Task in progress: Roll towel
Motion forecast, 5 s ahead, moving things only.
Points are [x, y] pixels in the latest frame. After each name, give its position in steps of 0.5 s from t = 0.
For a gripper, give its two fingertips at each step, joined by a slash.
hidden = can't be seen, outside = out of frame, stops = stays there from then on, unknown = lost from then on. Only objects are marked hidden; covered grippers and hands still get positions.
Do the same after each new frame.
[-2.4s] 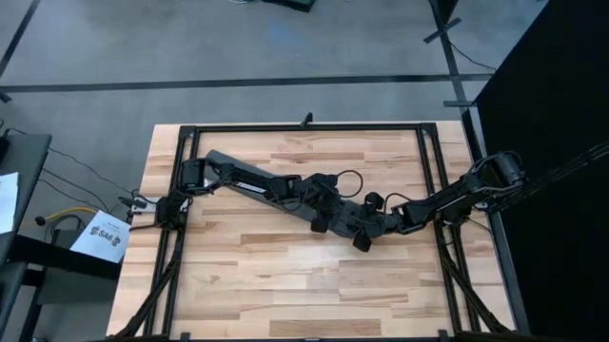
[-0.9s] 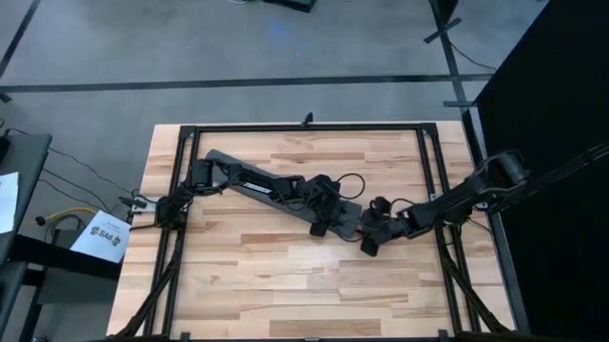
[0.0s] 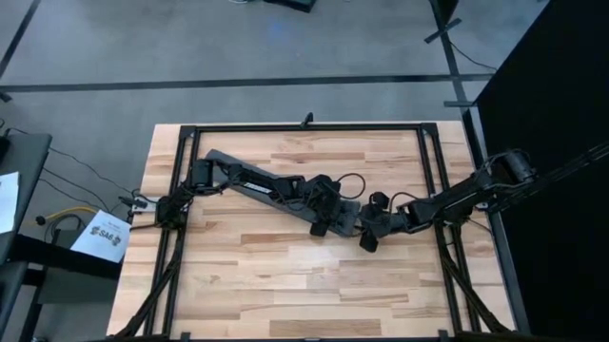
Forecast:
gray towel: [283, 193] [282, 193] [281, 192] [280, 192] [278, 191] [275, 190] [273, 189] stops
left gripper: [327, 218]/[336, 204] [326, 217]/[335, 204] [325, 217]/[333, 204] [324, 217]/[332, 203] [323, 214]/[331, 201] [315, 212]/[323, 199] [308, 212]/[315, 197] [306, 215]/[314, 200] [307, 215]/[314, 200] [309, 210]/[316, 195] [309, 209]/[316, 195]
right gripper: [354, 227]/[360, 214] [351, 226]/[356, 215] [349, 225]/[353, 216] [346, 224]/[349, 217] [345, 223]/[348, 217] [340, 219]/[343, 211] [334, 213]/[336, 206] [327, 211]/[330, 203] [321, 212]/[324, 205] stops

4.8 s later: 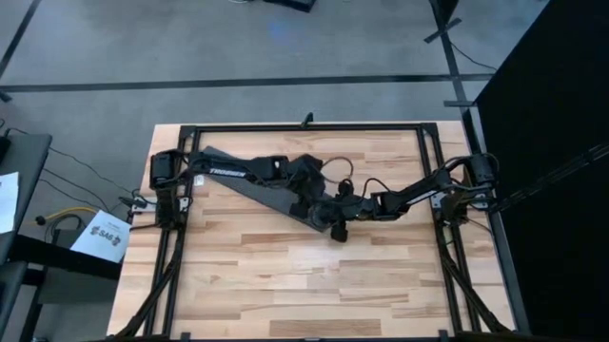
gray towel: [269, 189] [270, 190] [284, 195] [286, 195] [287, 195] [287, 195] [288, 196] stops
left gripper: [310, 207]/[317, 193] [307, 212]/[316, 199] [323, 216]/[330, 202] [329, 215]/[335, 202] [331, 215]/[337, 202] [329, 215]/[334, 202] [329, 217]/[334, 204] stops
right gripper: [322, 215]/[324, 207] [324, 219]/[327, 207] [345, 223]/[349, 205] [351, 219]/[355, 200] [352, 216]/[357, 198] [347, 216]/[352, 199] [351, 221]/[355, 203] [357, 226]/[361, 208] [363, 232]/[366, 213] [354, 230]/[359, 215] [355, 227]/[359, 216]

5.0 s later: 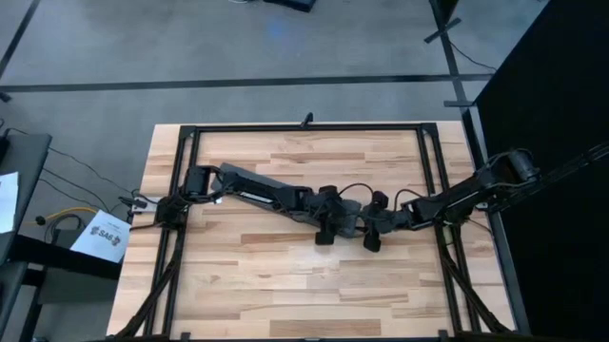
gray towel: [289, 199] [293, 199] [298, 201] [298, 201] [293, 201] [289, 199] [280, 196] [267, 193] [260, 191] stops
left gripper: [331, 220]/[334, 208] [333, 218]/[338, 205] [336, 219]/[342, 206] [336, 219]/[342, 206] [331, 219]/[337, 206] [324, 213]/[329, 199] [314, 212]/[319, 199] [301, 211]/[305, 198] [296, 211]/[301, 198] [295, 210]/[298, 197] [295, 206]/[298, 194]
right gripper: [355, 227]/[359, 216] [357, 228]/[361, 217] [361, 230]/[364, 219] [361, 232]/[364, 219] [353, 229]/[357, 217] [349, 223]/[353, 210] [339, 216]/[343, 202] [323, 211]/[325, 199] [311, 209]/[314, 197] stops

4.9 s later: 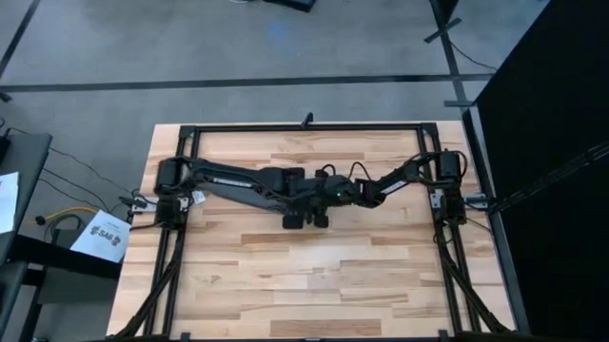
gray towel: [260, 188] [263, 189] [274, 190] [308, 195] [308, 196] [308, 198] [307, 199] [305, 199] [310, 202] stops
left gripper: [294, 206]/[297, 194] [300, 205]/[302, 193] [314, 206]/[314, 193] [349, 211]/[347, 199] [349, 214]/[347, 202] [349, 217]/[347, 205] [348, 219]/[346, 206] [344, 219]/[344, 206] [346, 222]/[347, 210] stops
right gripper: [308, 206]/[310, 193] [327, 208]/[328, 194] [348, 209]/[348, 194] [368, 207]/[370, 192] [365, 208]/[366, 193] [361, 209]/[362, 194] [356, 209]/[357, 195] [353, 209]/[355, 195] [363, 211]/[365, 196] [377, 224]/[379, 210] [369, 230]/[373, 217]

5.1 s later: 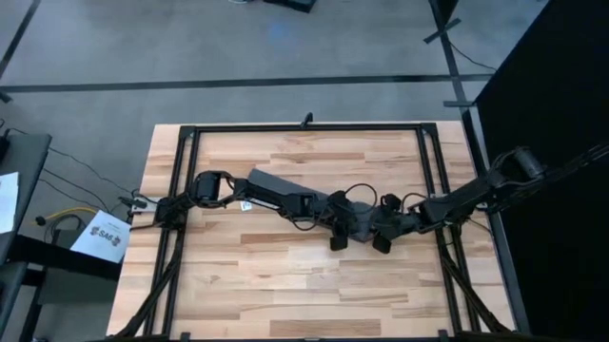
gray towel: [311, 204] [307, 205] [306, 205] [306, 205] [298, 205] [295, 206] [286, 205] [270, 202] stops
left gripper: [345, 226]/[346, 214] [342, 225]/[344, 213] [337, 219]/[342, 207] [336, 221]/[341, 209] [334, 221]/[339, 209] [331, 220]/[337, 208] [318, 218]/[324, 204] [298, 211]/[304, 198] stops
right gripper: [366, 231]/[371, 218] [366, 231]/[371, 219] [364, 232]/[368, 220] [363, 232]/[366, 220] [350, 226]/[354, 215] [349, 225]/[353, 214] [341, 222]/[344, 211] [327, 219]/[331, 206] stops

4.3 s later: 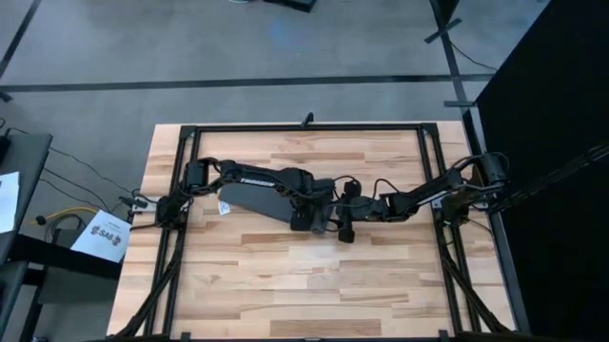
gray towel: [278, 202] [275, 202] [273, 202] [271, 202] [269, 201] [267, 199] stops
left gripper: [303, 215]/[308, 201] [300, 215]/[306, 202] [298, 216]/[304, 202] [295, 215]/[301, 202] [291, 214]/[299, 202] [287, 214]/[296, 202] [293, 218]/[302, 204] [301, 224]/[307, 211] [297, 221]/[302, 208] [301, 222]/[304, 209] [303, 223]/[305, 211]
right gripper: [328, 219]/[332, 205] [326, 220]/[329, 204] [323, 220]/[327, 203] [322, 221]/[326, 203] [321, 221]/[325, 203] [320, 221]/[324, 203] [319, 220]/[323, 202] [320, 220]/[324, 202] [320, 219]/[324, 201] [317, 216]/[320, 199] [313, 212]/[314, 198]

